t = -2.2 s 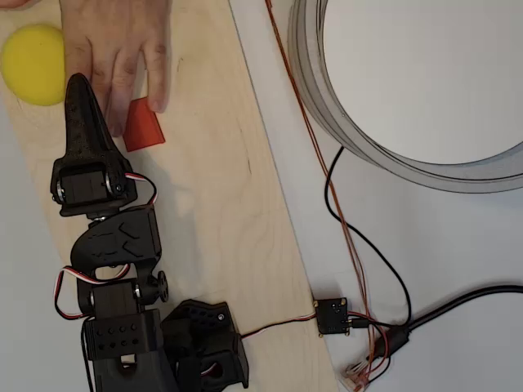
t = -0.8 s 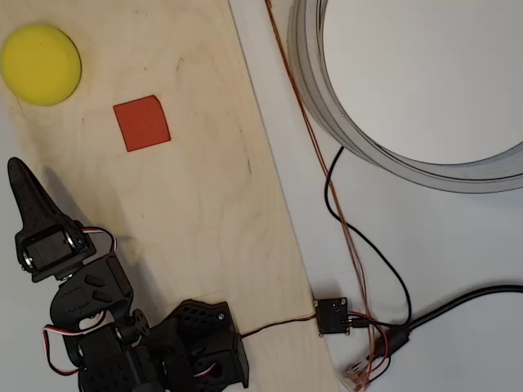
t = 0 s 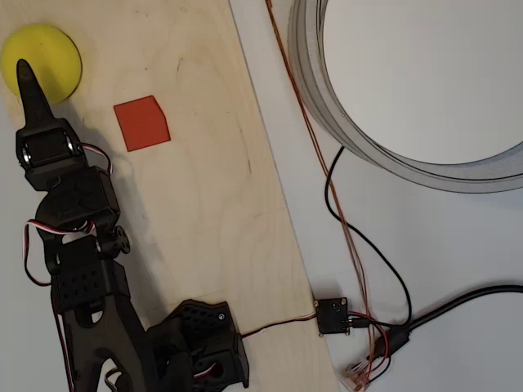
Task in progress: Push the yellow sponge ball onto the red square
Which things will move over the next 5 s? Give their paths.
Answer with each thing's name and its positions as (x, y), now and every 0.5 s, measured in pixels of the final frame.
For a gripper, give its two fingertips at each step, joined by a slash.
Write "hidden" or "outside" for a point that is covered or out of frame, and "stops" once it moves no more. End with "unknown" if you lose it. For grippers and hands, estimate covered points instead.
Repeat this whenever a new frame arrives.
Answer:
yellow sponge ball: (41, 65) (41, 65) (41, 65) (41, 65) (44, 73) (52, 100) (58, 117) (64, 137) (66, 142) (68, 147) (68, 147)
gripper: (29, 71)/(25, 60) (27, 40)/(17, 20) (14, 24)/outside (25, 35)/(17, 5) (38, 57)/(40, 28) (51, 91)/(53, 62) (54, 114)/(58, 86) (63, 139)/(67, 112) (48, 130)/(40, 91) (16, 126)/(11, 82) (8, 144)/(12, 101)

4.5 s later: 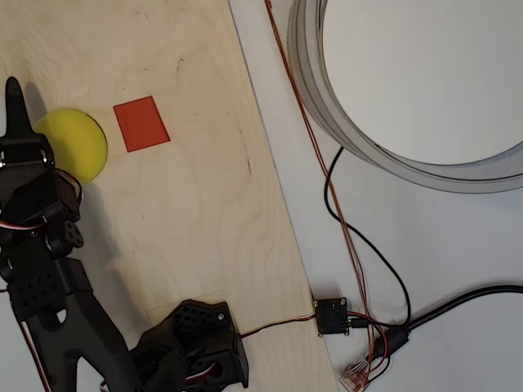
yellow sponge ball: (68, 147) (68, 147) (69, 147) (75, 145) (91, 136) (113, 130) (126, 127) (131, 126) stops
gripper: (16, 126)/(11, 82) (8, 144)/(12, 101) (17, 151)/(21, 110) (30, 144)/(36, 106) (48, 133)/(55, 96) (70, 125)/(79, 90) (84, 122)/(94, 88) (92, 118)/(103, 85) (92, 118)/(102, 83) (84, 113)/(92, 76) (38, 86)/(22, 58)

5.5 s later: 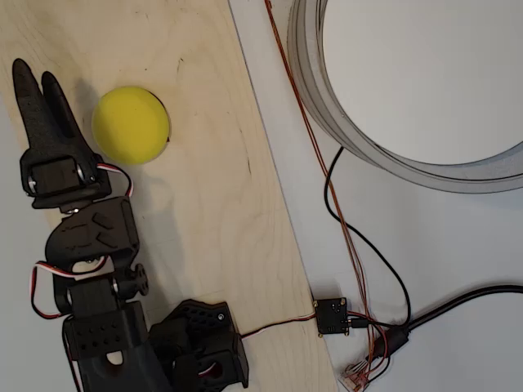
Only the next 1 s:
gripper: (44, 68)/(20, 52) (58, 65)/(49, 59) (38, 74)/(24, 72)

